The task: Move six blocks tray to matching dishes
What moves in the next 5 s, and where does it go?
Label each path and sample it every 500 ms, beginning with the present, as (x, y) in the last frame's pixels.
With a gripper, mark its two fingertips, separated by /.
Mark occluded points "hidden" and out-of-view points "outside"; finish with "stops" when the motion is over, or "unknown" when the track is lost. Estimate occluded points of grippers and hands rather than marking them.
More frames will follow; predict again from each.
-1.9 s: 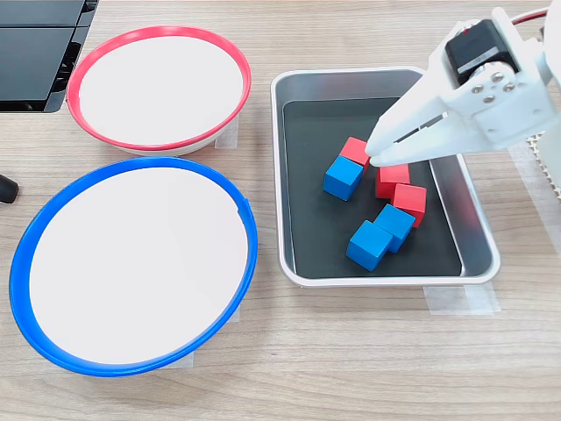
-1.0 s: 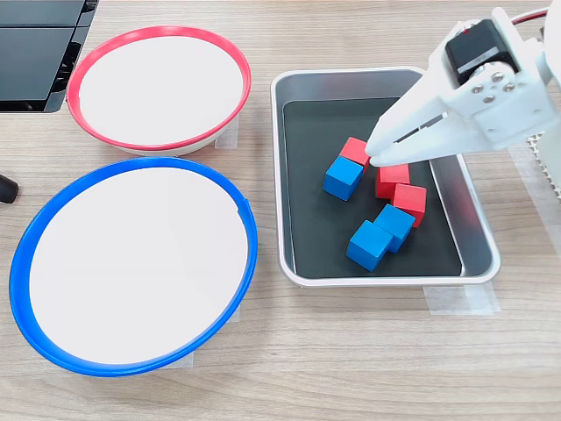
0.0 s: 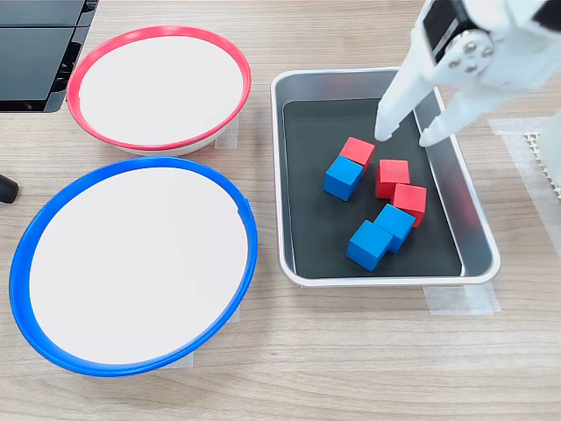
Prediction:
red block: (392, 179) (398, 179) (371, 109) (199, 74) (158, 103) (142, 115) (142, 115) (142, 115) (135, 107) stops
red block: (355, 156) (355, 156) (355, 156) (355, 156) (355, 156) (355, 156) (365, 148) (252, 61) (162, 102) stops
gripper: (417, 143)/(387, 137) (409, 181)/(380, 184) (387, 94)/(372, 95) (205, 79)/(171, 63) (376, 69)/(375, 69) (376, 140)/(327, 125) (374, 170)/(354, 164) (270, 72)/(254, 64) (215, 88)/(183, 71) (387, 136)/(368, 134) (355, 180)/(315, 163)

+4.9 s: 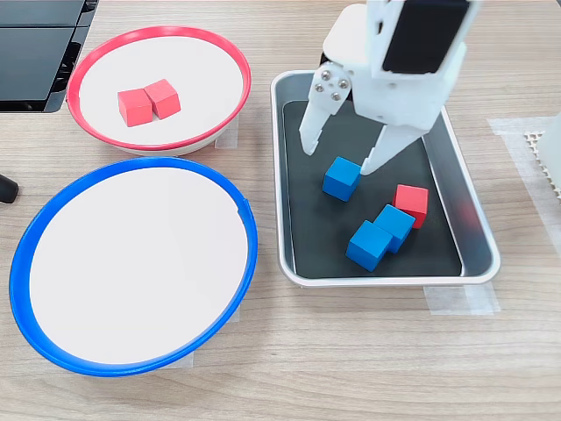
blue block: (343, 178) (350, 181) (247, 177) (148, 253) (113, 282) stops
blue block: (369, 246) (369, 246) (369, 246) (369, 246) (369, 246) (362, 241) (358, 228) (353, 197) (288, 220) (222, 242) (169, 260)
gripper: (357, 175)/(316, 158) (359, 186)/(341, 180) (305, 170)/(287, 166) (188, 220)/(148, 211) (372, 176)/(371, 178) (350, 197)/(382, 236) (338, 227)/(364, 250) (374, 166)/(384, 178) (155, 239)/(149, 257) (220, 162)/(221, 163) (383, 197)/(421, 224)

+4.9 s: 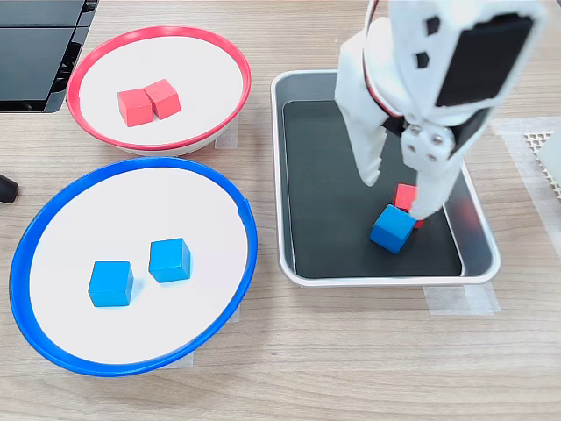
red block: (409, 206) (409, 206) (409, 206) (409, 206) (409, 206) (409, 206) (409, 206) (409, 206) (407, 192) (363, 143) (200, 28)
blue block: (394, 229) (390, 227) (329, 232) (228, 242) (127, 253) (147, 298) stops
gripper: (370, 191)/(400, 214) (376, 206)/(414, 232) (366, 218)/(393, 236) (358, 202)/(368, 214) (124, 244)/(105, 251) (195, 205)/(184, 206) (385, 154)/(384, 153) (433, 186)/(382, 178) (427, 209)/(400, 205) (384, 132)/(368, 130) (190, 27)/(177, 18)

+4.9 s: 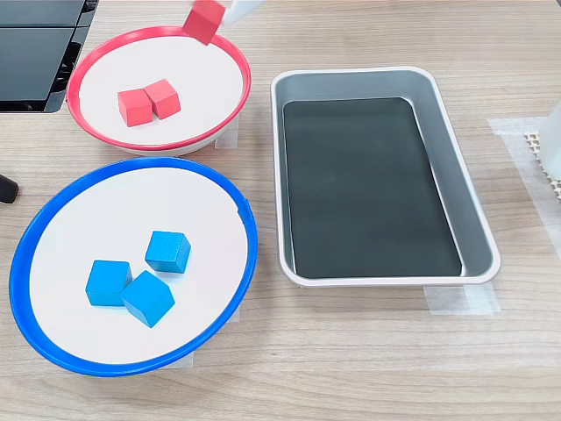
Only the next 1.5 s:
red block: (203, 21) (188, 55) (173, 88) (158, 122)
gripper: (222, 19)/(209, 10) (192, 61)/(166, 50) (318, 73)/(318, 73) (373, 155)/(373, 155)

